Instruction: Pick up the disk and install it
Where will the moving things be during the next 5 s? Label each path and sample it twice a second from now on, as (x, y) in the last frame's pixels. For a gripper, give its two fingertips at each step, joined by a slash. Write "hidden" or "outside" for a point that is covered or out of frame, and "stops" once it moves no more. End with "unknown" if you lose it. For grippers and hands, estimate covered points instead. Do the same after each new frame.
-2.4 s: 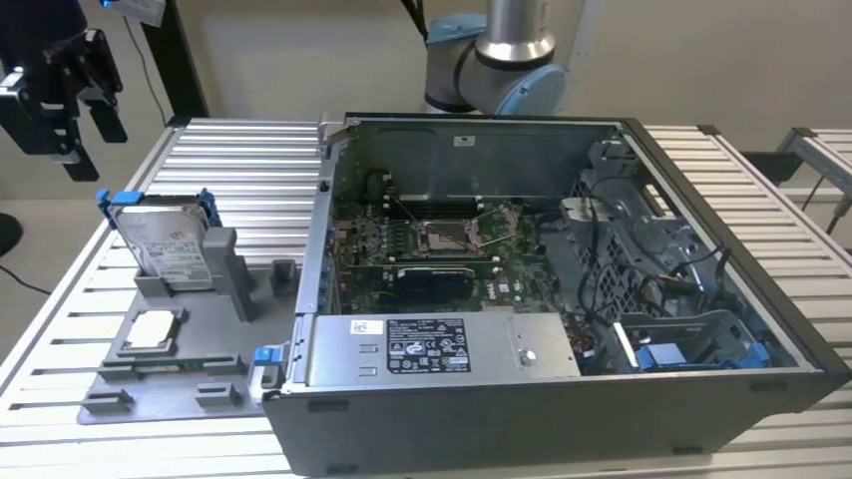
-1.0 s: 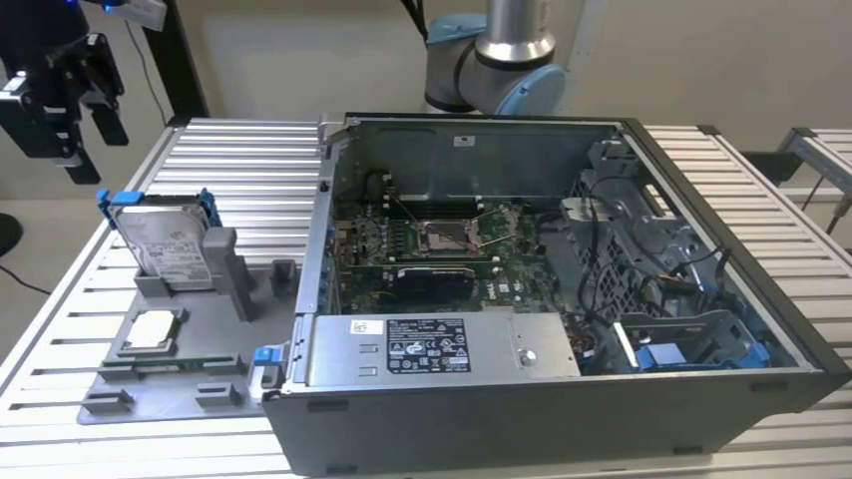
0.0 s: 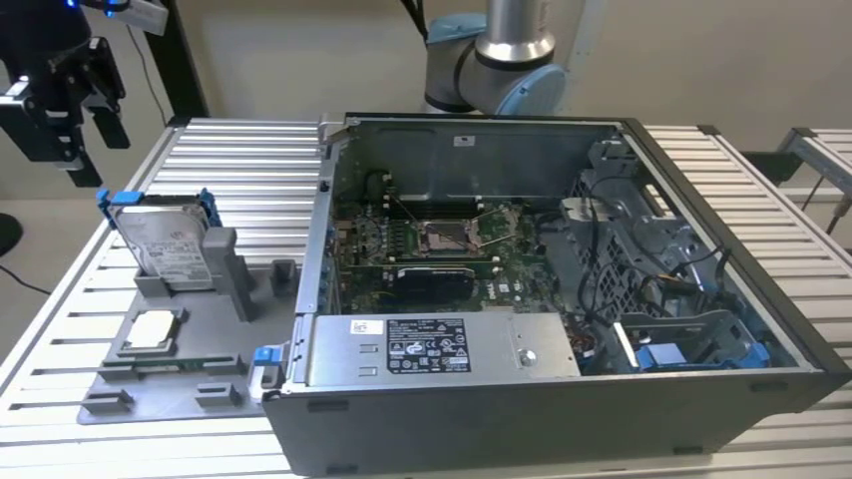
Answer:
gripper: (116, 135)/(80, 184) (116, 136)/(80, 185) (118, 139)/(82, 189) (121, 146)/(86, 196) (124, 153)/(90, 203) (126, 156)/(92, 207) (126, 157)/(93, 207) stops

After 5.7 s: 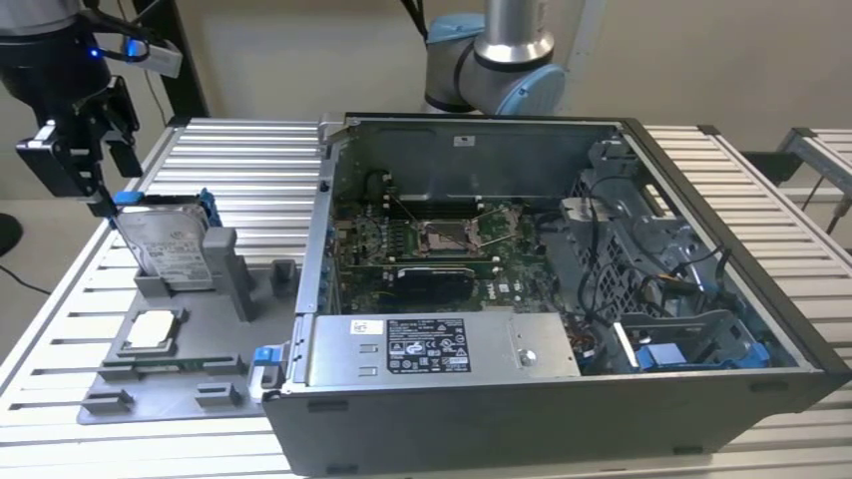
gripper: (129, 165)/(97, 215) (130, 167)/(98, 217) (132, 171)/(101, 222) (135, 172)/(104, 222) (138, 177)/(109, 227) (141, 182)/(113, 232) (144, 188)/(117, 238) (147, 194)/(120, 244) (150, 200)/(123, 250) stops

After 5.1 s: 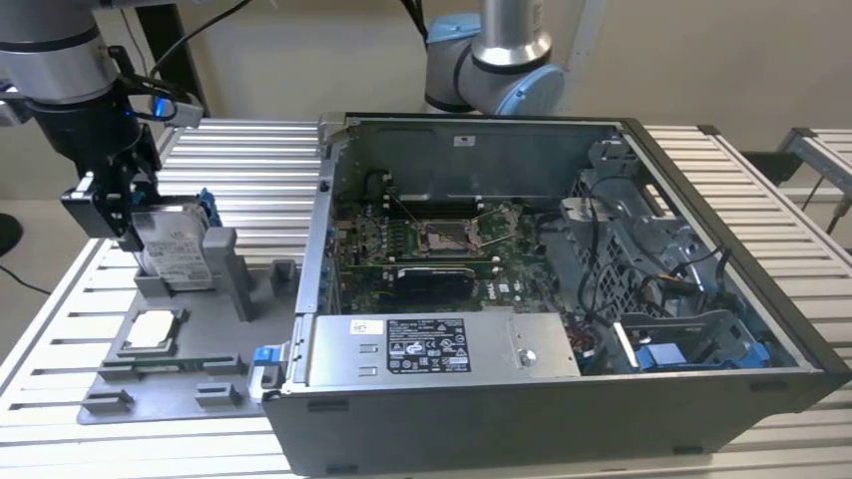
gripper: (151, 200)/(125, 251) (151, 200)/(125, 251) (143, 232)/(143, 232) stops

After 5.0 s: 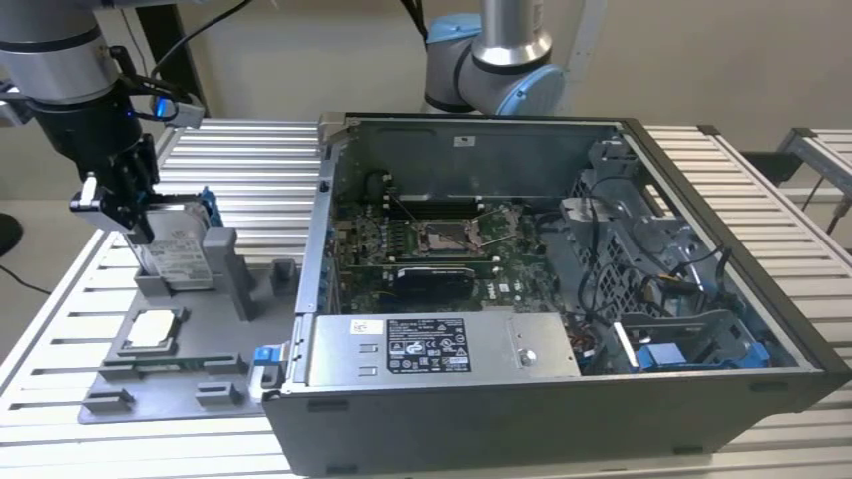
hard disk in blue caddy: (172, 241) (171, 240) (170, 238) (168, 233) (166, 228) (164, 224) (162, 218) (159, 212) (157, 206) (155, 200) (152, 193)
gripper: (143, 233)/(143, 233) (143, 233)/(143, 233) (142, 231)/(142, 231) (139, 225)/(139, 225) (137, 220)/(137, 220) (134, 214)/(134, 214) (130, 208)/(130, 208) (127, 201)/(127, 201) (124, 194)/(124, 194) (120, 188)/(120, 188) (116, 180)/(116, 180)

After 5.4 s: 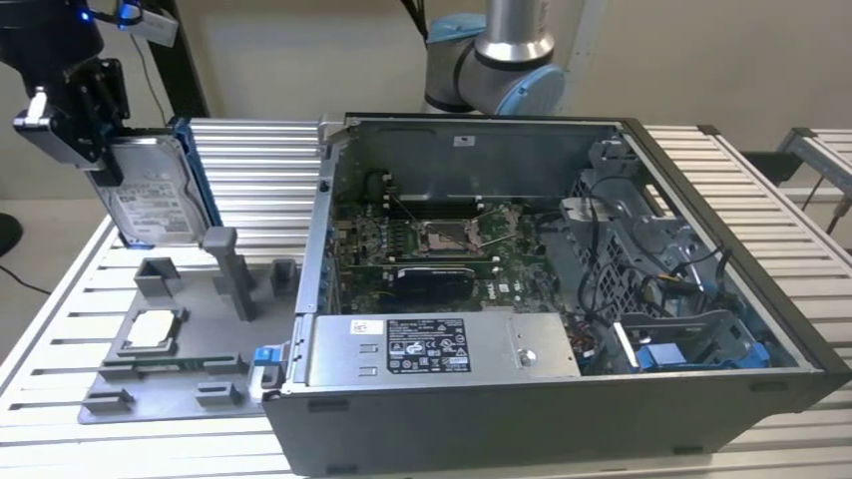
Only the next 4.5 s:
hard disk in blue caddy: (150, 188) (148, 181) (146, 175) (144, 169) (141, 162) (138, 156) (136, 149) (134, 142) (132, 136) (129, 129)
gripper: (113, 175)/(113, 175) (110, 168)/(110, 168) (106, 161)/(106, 161) (103, 155)/(103, 155) (99, 148)/(99, 148) (96, 141)/(96, 141) (92, 134)/(92, 134) (88, 127)/(88, 127) (85, 121)/(85, 121) (82, 115)/(82, 115)

